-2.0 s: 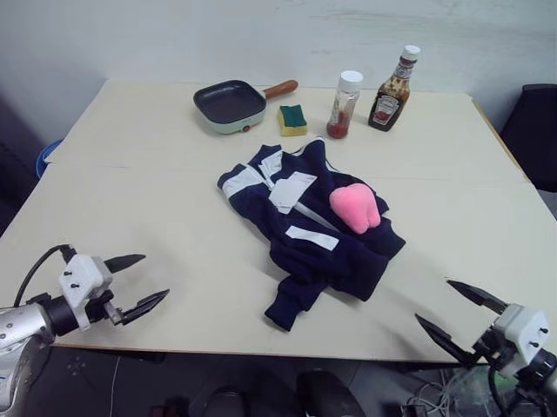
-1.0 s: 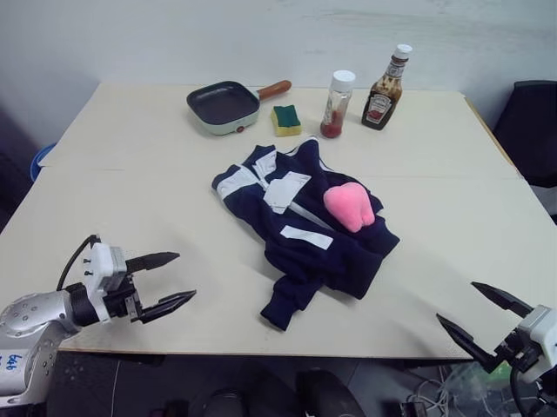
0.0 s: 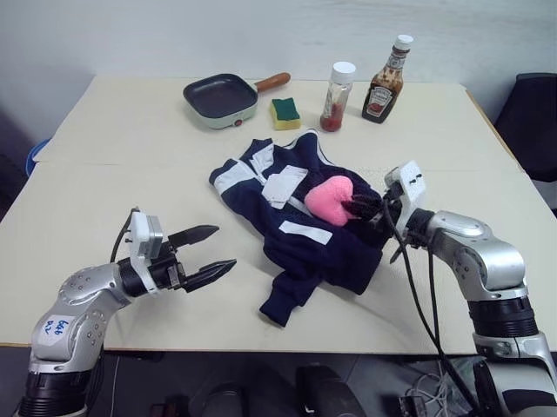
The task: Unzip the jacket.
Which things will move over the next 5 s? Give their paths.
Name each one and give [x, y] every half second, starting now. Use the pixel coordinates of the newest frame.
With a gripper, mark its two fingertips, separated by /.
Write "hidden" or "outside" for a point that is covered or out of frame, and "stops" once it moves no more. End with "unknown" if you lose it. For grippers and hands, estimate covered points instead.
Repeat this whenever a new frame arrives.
navy zip jacket with white trim: [307, 226] [307, 226] [307, 226] [307, 226] [318, 223] [322, 244] [313, 268] [302, 272] [306, 273] [301, 269] [298, 269]
pink plush toy: [331, 200] [495, 207] [520, 266] stops
white paper zipper tags: [290, 189] [290, 189] [290, 189] [290, 189] [299, 189] [291, 224] [280, 263] [269, 266] [272, 265] [265, 263] [266, 261]
left gripper: [219, 228]/[237, 260] [223, 227]/[239, 261] [223, 217]/[238, 252] [238, 187]/[249, 226] [262, 195]/[270, 226] [246, 252]/[251, 264] [238, 308]/[244, 320] [213, 289]/[215, 318] [233, 242]/[233, 283] [244, 248]/[243, 288] [247, 246]/[247, 283]
right gripper: [351, 197]/[342, 203] [518, 208]/[513, 214] [523, 240]/[533, 255] [366, 231]/[347, 268] [354, 263]/[347, 275] [388, 282]/[385, 288] [390, 295]/[388, 301] [451, 294]/[440, 340] [333, 236]/[319, 263] [264, 267]/[262, 270] [252, 268]/[250, 271]

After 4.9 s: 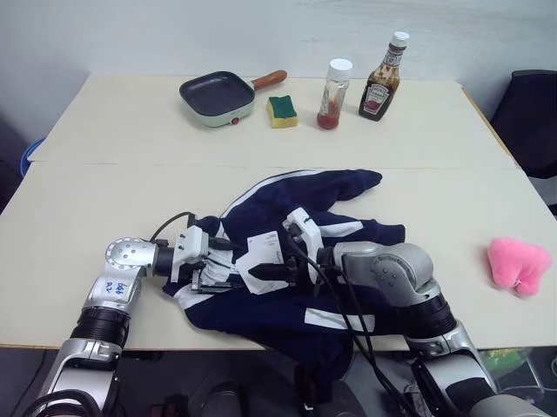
navy zip jacket with white trim: [298, 269] [300, 267] [301, 267] [302, 267] [303, 267] [304, 267] [308, 267] [312, 267] [314, 267] [316, 270] [317, 272]
white paper zipper tags: [263, 263] [277, 254] [271, 252] [273, 255] [275, 257] [283, 256] [310, 248] [338, 240] [375, 232] [462, 233] [517, 220]
left gripper: [245, 248]/[245, 285] [255, 235]/[256, 275] [240, 243]/[238, 283] [247, 243]/[245, 283] [254, 243]/[253, 283] [260, 243]/[260, 282] [260, 243]/[261, 282] [260, 244]/[262, 282] [260, 244]/[263, 281] [259, 248]/[261, 285] [257, 252]/[259, 289]
right gripper: [250, 269]/[248, 272] [262, 265]/[260, 268] [265, 262]/[263, 265] [266, 260]/[264, 263] [267, 257]/[265, 260] [275, 255]/[273, 257] [303, 246]/[301, 249] [331, 238]/[330, 240] [369, 231]/[368, 233] [457, 231]/[456, 234] [517, 220]/[517, 223]

